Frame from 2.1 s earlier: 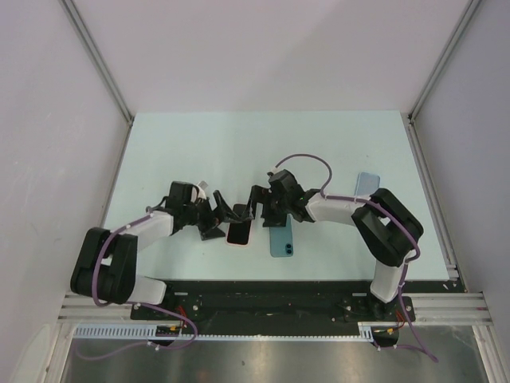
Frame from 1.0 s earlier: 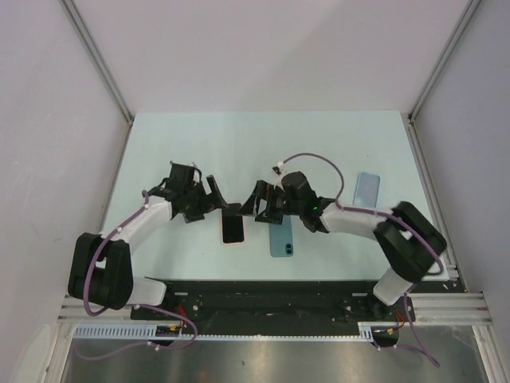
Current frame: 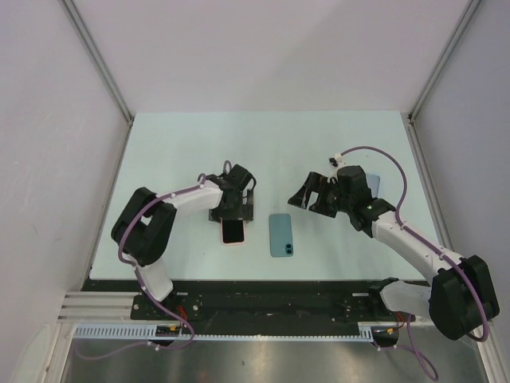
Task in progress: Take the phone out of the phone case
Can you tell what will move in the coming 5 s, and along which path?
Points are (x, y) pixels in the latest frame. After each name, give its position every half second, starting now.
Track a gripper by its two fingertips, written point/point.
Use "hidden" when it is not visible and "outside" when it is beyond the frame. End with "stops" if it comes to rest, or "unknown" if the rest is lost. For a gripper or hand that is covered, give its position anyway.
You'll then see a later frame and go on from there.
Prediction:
white phone with black screen: (232, 223) (232, 223) (239, 221) (241, 220) (244, 218) (252, 213) (253, 202) (245, 191) (244, 191) (242, 186) (238, 180)
pink phone case: (232, 223) (232, 223) (239, 221) (241, 220) (244, 218) (253, 213) (254, 202) (245, 191) (244, 191) (242, 186) (238, 180)
robot's left gripper: (220, 221)/(246, 220) (221, 216)/(241, 215) (228, 215)/(246, 210) (234, 213)/(250, 206) (231, 209)/(251, 200) (234, 206)/(251, 193) (231, 194)/(241, 182) (242, 186)/(244, 177) (247, 181)/(247, 180) (247, 174)/(247, 173) (240, 166)/(240, 165)
robot's right gripper: (290, 201)/(309, 207) (272, 212)/(290, 219) (239, 233)/(252, 241) (243, 222)/(252, 226) (249, 224)/(250, 225) (255, 221)/(256, 221) (262, 206)/(263, 206) (246, 197)/(247, 198) (245, 197)/(245, 198) (251, 192)/(252, 196) (256, 192)/(256, 195)

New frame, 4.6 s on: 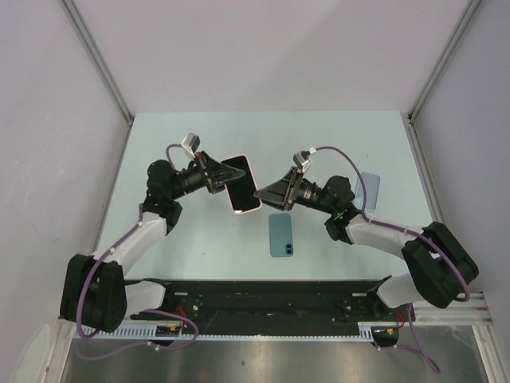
white phone with black screen: (241, 184) (237, 178) (236, 173) (227, 164) (217, 153) (212, 147) (209, 142) (210, 143) (209, 157) (218, 158) (224, 159)
pink phone case: (241, 184) (237, 178) (236, 173) (227, 164) (217, 153) (212, 147) (209, 142) (210, 143) (209, 157) (218, 158) (224, 159)
robot's left gripper: (244, 172)/(244, 171) (239, 166)/(239, 165) (238, 161)/(237, 159) (231, 154)/(230, 153) (216, 137)/(215, 136) (211, 132)/(210, 131) (207, 125)/(206, 123) (216, 127)/(214, 126) (208, 138)/(206, 138) (220, 137)/(218, 136) (227, 140)/(225, 140)
robot's right gripper: (255, 192)/(255, 195) (255, 195)/(255, 197) (256, 190)/(256, 190) (252, 182)/(251, 182) (241, 165)/(241, 165) (237, 160)/(237, 160) (233, 153)/(233, 153) (219, 173)/(219, 173) (228, 190)/(228, 192) (264, 176)/(273, 176) (256, 179)/(268, 174)

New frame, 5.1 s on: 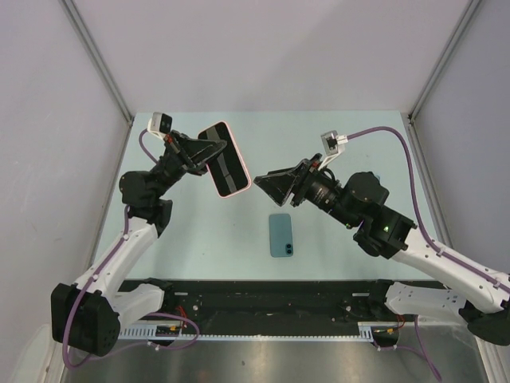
white phone with black screen: (225, 160) (226, 160) (224, 158) (222, 154) (217, 147) (211, 140) (207, 137) (208, 143) (210, 154) (213, 158) (219, 162)
pink phone case: (225, 160) (226, 160) (224, 158) (222, 154) (217, 147) (211, 140) (207, 137) (208, 143) (210, 154) (213, 158) (219, 162)
robot's left gripper: (227, 141)/(226, 140) (228, 141)/(226, 140) (227, 140)/(226, 139) (225, 136)/(224, 135) (219, 128)/(217, 127) (213, 123)/(212, 122) (207, 118)/(206, 117) (212, 122)/(211, 121) (217, 135)/(216, 134) (217, 138)/(215, 137) (224, 145)/(220, 141)
robot's right gripper: (256, 178)/(268, 173) (254, 180)/(267, 174) (252, 178)/(265, 173) (251, 174)/(265, 171) (243, 167)/(260, 165) (241, 159)/(258, 158) (237, 152)/(254, 152) (222, 169)/(237, 166) (220, 181)/(224, 178) (220, 179)/(221, 179) (228, 180)/(228, 180)

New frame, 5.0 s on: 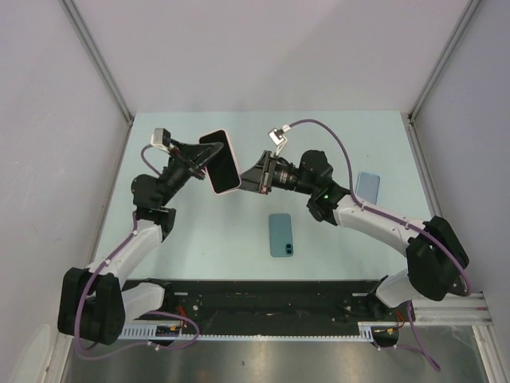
white phone with black screen: (220, 162) (259, 163) (303, 185) (304, 205) (298, 207) (277, 207) (274, 206) (259, 199) (249, 194) stops
pink phone case: (220, 162) (260, 163) (304, 185) (306, 205) (303, 206) (301, 203) (305, 206) (286, 197) (285, 189) (317, 181) (317, 181)
robot's left gripper: (227, 148)/(222, 143) (234, 169)/(236, 157) (231, 175)/(237, 163) (232, 175)/(238, 164) (245, 191)/(258, 181) (268, 210)/(284, 201) (264, 207)/(281, 200) (244, 202)/(261, 193) (226, 195)/(241, 185) (219, 198)/(236, 189) (200, 193)/(220, 188)
robot's right gripper: (230, 181)/(231, 181) (270, 178)/(271, 178) (310, 197)/(312, 197) (308, 220)/(314, 219) (305, 214)/(308, 214) (300, 211)/(302, 211) (306, 217)/(308, 217) (264, 215)/(266, 215) (289, 184)/(294, 185) (322, 167)/(344, 178) (353, 186)/(380, 197)

